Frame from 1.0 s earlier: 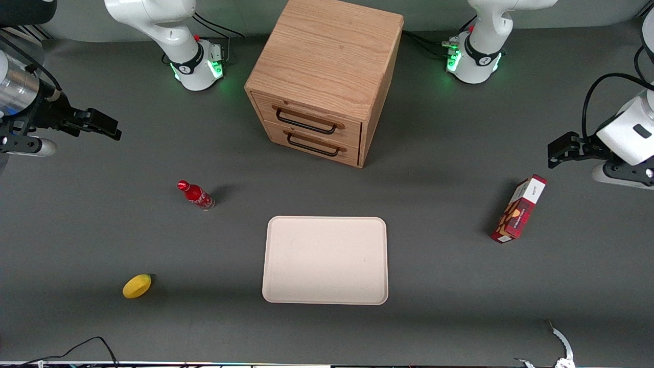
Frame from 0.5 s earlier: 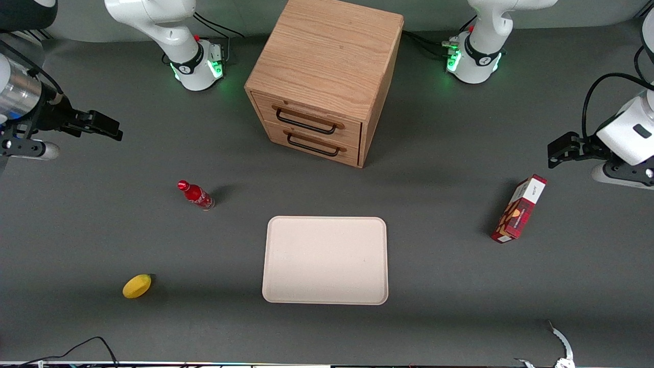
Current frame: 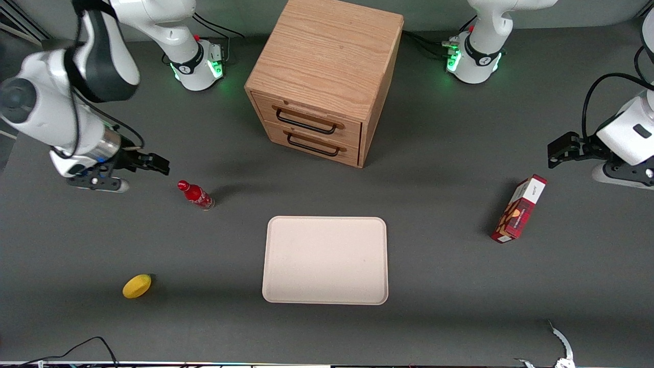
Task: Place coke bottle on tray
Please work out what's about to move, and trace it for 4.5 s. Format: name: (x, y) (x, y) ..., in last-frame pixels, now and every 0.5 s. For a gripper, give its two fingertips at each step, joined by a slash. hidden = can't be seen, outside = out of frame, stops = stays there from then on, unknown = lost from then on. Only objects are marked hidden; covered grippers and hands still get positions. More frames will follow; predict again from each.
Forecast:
red coke bottle: (196, 195) (196, 195) (196, 195) (197, 195) (186, 191) (189, 189) (237, 225) (268, 270) stops
gripper: (136, 169)/(166, 172) (164, 180)/(192, 182) (174, 186)/(200, 188) (184, 188)/(193, 189) (176, 185)/(186, 186) (150, 171)/(162, 172) (223, 223)/(234, 226) (258, 262)/(267, 267) (251, 261)/(271, 271) (220, 232)/(253, 245)

